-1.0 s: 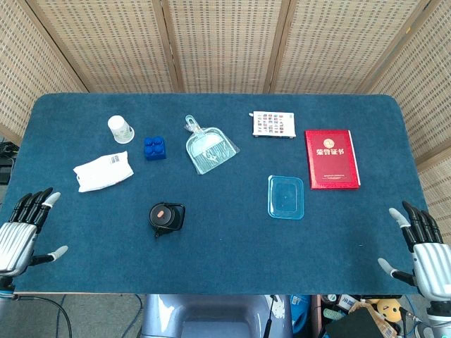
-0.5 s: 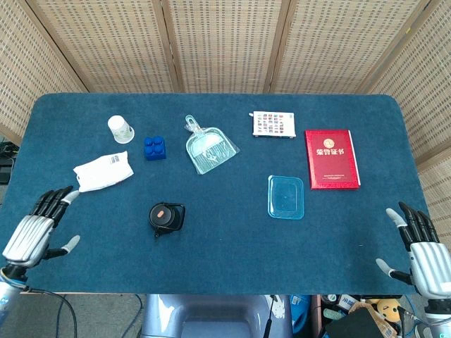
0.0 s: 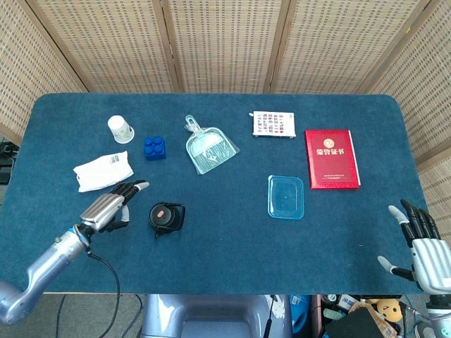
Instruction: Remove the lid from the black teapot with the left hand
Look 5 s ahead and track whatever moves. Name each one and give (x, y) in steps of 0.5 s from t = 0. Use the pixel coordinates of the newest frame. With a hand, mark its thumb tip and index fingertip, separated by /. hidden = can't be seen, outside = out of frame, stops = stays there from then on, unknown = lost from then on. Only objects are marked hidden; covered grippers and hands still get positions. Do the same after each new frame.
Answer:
black teapot: (166, 218) (166, 218) (166, 218) (164, 227) (161, 234) stops
black teapot lid with brown knob: (161, 215) (161, 215) hidden hidden (159, 228) stops
left robot hand: (125, 207)/(148, 184) (156, 208)/(178, 188) (169, 217)/(193, 200) (171, 234)/(197, 218) (166, 244)/(189, 220) (157, 239)/(172, 207) (144, 235)/(152, 218) (149, 236)/(155, 223) (151, 235)/(156, 224) (154, 235)/(159, 225) (155, 233)/(159, 226)

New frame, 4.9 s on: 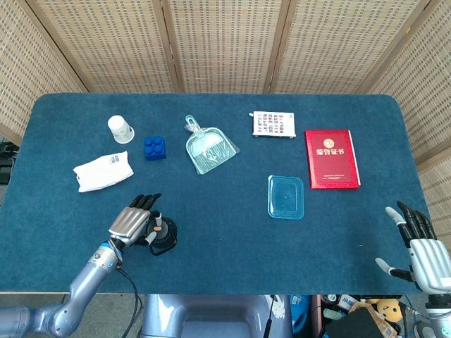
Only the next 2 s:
black teapot lid with brown knob: (159, 230) (157, 229) (152, 222) (130, 209) (130, 211)
left robot hand: (155, 233)/(159, 225) (154, 231)/(158, 225) (150, 224)/(153, 217) (129, 211)/(131, 204) (128, 211)/(133, 192)

